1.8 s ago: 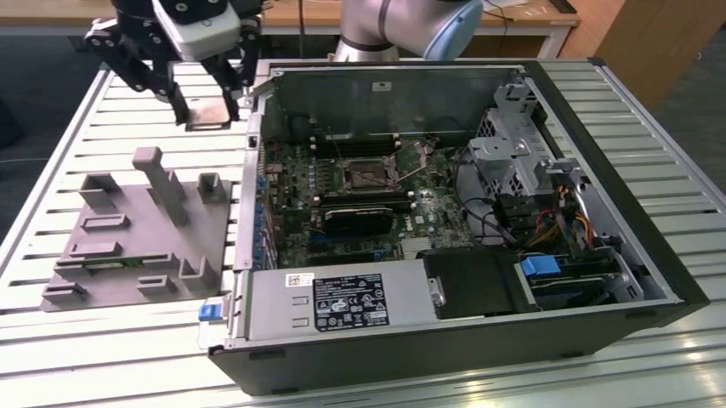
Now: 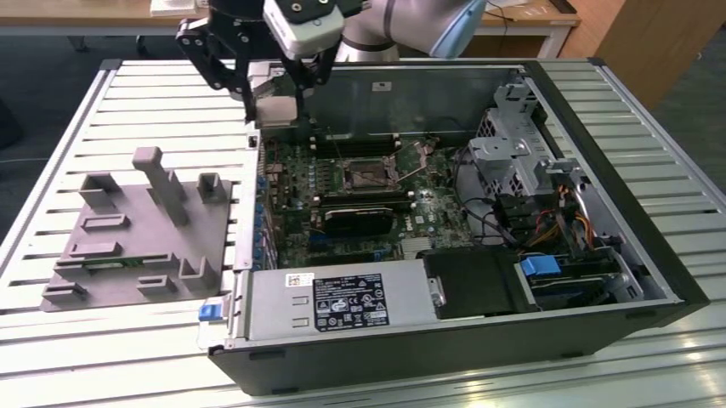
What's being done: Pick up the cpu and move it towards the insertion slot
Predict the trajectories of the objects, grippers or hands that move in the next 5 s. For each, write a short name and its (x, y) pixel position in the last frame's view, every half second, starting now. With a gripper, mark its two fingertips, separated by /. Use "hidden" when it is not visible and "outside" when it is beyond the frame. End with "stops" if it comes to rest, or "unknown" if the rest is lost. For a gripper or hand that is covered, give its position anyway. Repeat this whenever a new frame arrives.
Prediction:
square silver CPU: (276, 111) (294, 111) (313, 110) (331, 110) (348, 109) (364, 109) (374, 108) (384, 107) (394, 107) (397, 104) (396, 99)
gripper: (301, 112)/(259, 114) (316, 112)/(275, 114) (334, 111)/(293, 114) (352, 111)/(312, 113) (370, 111)/(330, 113) (386, 111)/(347, 113) (400, 111)/(361, 113) (409, 111)/(371, 113) (416, 110)/(378, 112) (418, 106)/(381, 108) (417, 101)/(380, 103)

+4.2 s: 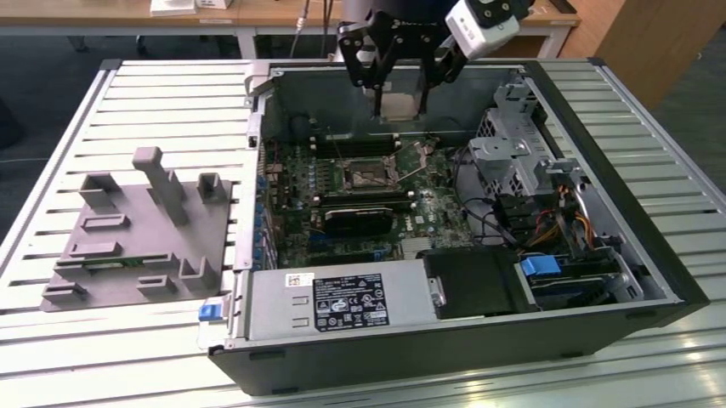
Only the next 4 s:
square silver CPU: (398, 107) (397, 102) (395, 97) (394, 93) (393, 88) (391, 87) (389, 86) stops
gripper: (418, 108)/(380, 110) (418, 104)/(381, 106) (416, 100)/(380, 101) (414, 96)/(379, 98) (412, 91)/(377, 93) (410, 88)/(376, 90) (408, 86)/(374, 88) stops

